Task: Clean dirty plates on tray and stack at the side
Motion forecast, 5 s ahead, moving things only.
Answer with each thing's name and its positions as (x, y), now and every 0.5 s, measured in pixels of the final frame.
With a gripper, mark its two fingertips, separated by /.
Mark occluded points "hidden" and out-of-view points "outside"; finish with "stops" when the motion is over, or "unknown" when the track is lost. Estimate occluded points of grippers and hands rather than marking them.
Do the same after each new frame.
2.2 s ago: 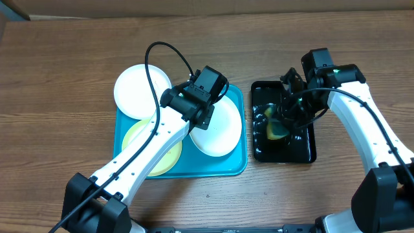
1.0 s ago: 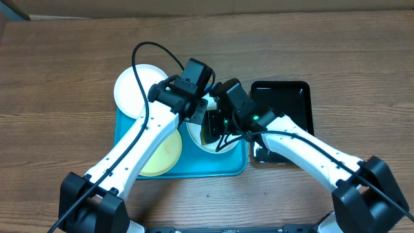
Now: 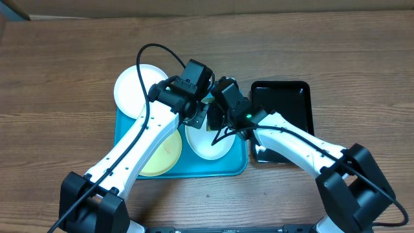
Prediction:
pale blue-white plate: (210, 128) (210, 129) (212, 128) (212, 127) (212, 127) (211, 126) (211, 126) (212, 125) (212, 124) (213, 124) (218, 126)
yellow-green sponge: (214, 116) (216, 117) (220, 119) (223, 121) (223, 121) (222, 122) (222, 122) (224, 122) (225, 122) (228, 121) (228, 121)
robot's right gripper: (215, 111)/(215, 111) (216, 113)/(217, 113) (222, 110)/(222, 111) (223, 119)/(224, 119) (202, 116)/(203, 116) (212, 121)/(212, 121) (224, 116)/(224, 117) (221, 121)/(221, 121) (225, 114)/(225, 115) (226, 117)/(227, 118) (226, 117)/(227, 118)

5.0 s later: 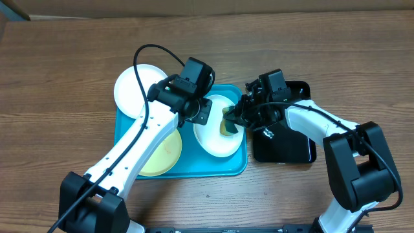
pale blue-white plate: (218, 126) (210, 125) (215, 135) (215, 136) (215, 136) (215, 136) (215, 136) (215, 135) (211, 129) (205, 120) (204, 116)
yellow-green sponge: (228, 121) (220, 128) (217, 121) (242, 112) (270, 113) (279, 120) (288, 126) stops
robot's left gripper: (196, 110)/(197, 110) (188, 106)/(188, 106) (186, 108)/(186, 108) (184, 111)/(189, 112) (189, 122)/(195, 123) (189, 126)/(196, 127) (184, 124)/(192, 125) (184, 125)/(192, 126) (186, 129)/(186, 129) (176, 107)/(176, 107) (183, 108)/(183, 108)
robot's right gripper: (226, 117)/(227, 118) (217, 126)/(217, 126) (215, 114)/(215, 114) (231, 112)/(231, 113) (287, 109)/(287, 109) (289, 118)/(295, 120) (277, 119)/(306, 127) stops

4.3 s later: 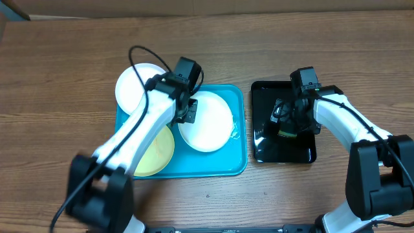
pale blue-white plate: (206, 122) (205, 118) (204, 113) (208, 110) (147, 102) (87, 97) (64, 105) (72, 112) (78, 112) stops
robot's left gripper: (179, 113)/(179, 113) (180, 110)/(180, 110) (184, 106)/(184, 106) (185, 106)/(185, 106) (138, 106)/(138, 106) (54, 121)/(54, 121) (39, 129)/(39, 129) (49, 139)/(58, 123) (79, 131)/(92, 111) (120, 156)/(136, 147) (113, 157)/(124, 152)

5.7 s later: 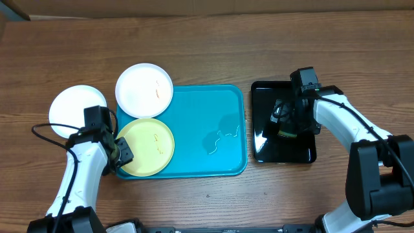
yellow plate: (144, 147) (153, 146) (166, 142) (174, 137) (181, 133) (188, 129) (187, 130) (189, 136) (193, 145) stops
yellow-green sponge: (288, 126) (288, 126) (288, 126) (288, 126) (288, 126) (288, 126) (288, 126) (288, 126) (288, 126) (283, 131) (279, 135)
robot's left gripper: (113, 165)/(125, 159) (128, 164)/(140, 158) (145, 165)/(159, 160) (173, 158)/(188, 158) (164, 145)/(181, 142) (160, 145)/(169, 142) (162, 148)/(166, 146) (163, 147)/(164, 146) (163, 145)/(165, 145) (163, 143)/(166, 143) (169, 143)/(171, 143)
robot's right gripper: (277, 118)/(306, 126) (277, 118)/(306, 126) (277, 118)/(305, 126) (277, 118)/(305, 126) (277, 118)/(305, 126) (277, 118)/(305, 126) (277, 118)/(306, 126) (277, 118)/(305, 126) (277, 116)/(305, 124) (270, 113)/(298, 122) (279, 127)/(296, 130)

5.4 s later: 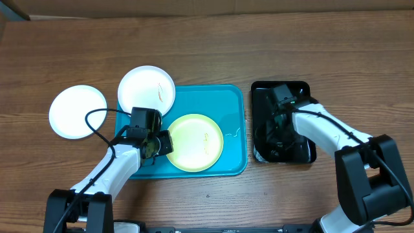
yellow-green sponge: (276, 139) (280, 138) (281, 138) (279, 137) (280, 136) (282, 138) (283, 134) (283, 132) (284, 134) (277, 133) (238, 129)
robot's right gripper: (277, 141)/(284, 141) (266, 131)/(293, 131) (276, 124)/(288, 125) (271, 132)/(291, 134) (274, 132)/(286, 133) (284, 134)/(284, 134) (283, 128)/(284, 128) (283, 129)/(284, 129) (284, 131)/(284, 131) (279, 131)/(279, 131) (234, 126)/(234, 126)

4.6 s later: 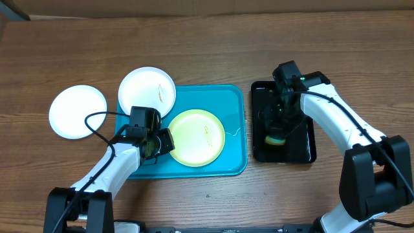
yellow-green sponge: (276, 133) (228, 127) (213, 131) (212, 131) (211, 132) (209, 133) (200, 133) (209, 128) (206, 129) (203, 121) (278, 117)
robot's right gripper: (273, 131)/(273, 131) (226, 128)/(226, 128) (212, 125)/(212, 125) (207, 130)/(221, 124) (214, 129)/(215, 128) (207, 129)/(207, 129) (200, 130)/(200, 130) (208, 123)/(208, 123) (205, 128)/(205, 128) (203, 119)/(203, 119) (279, 110)/(279, 110)

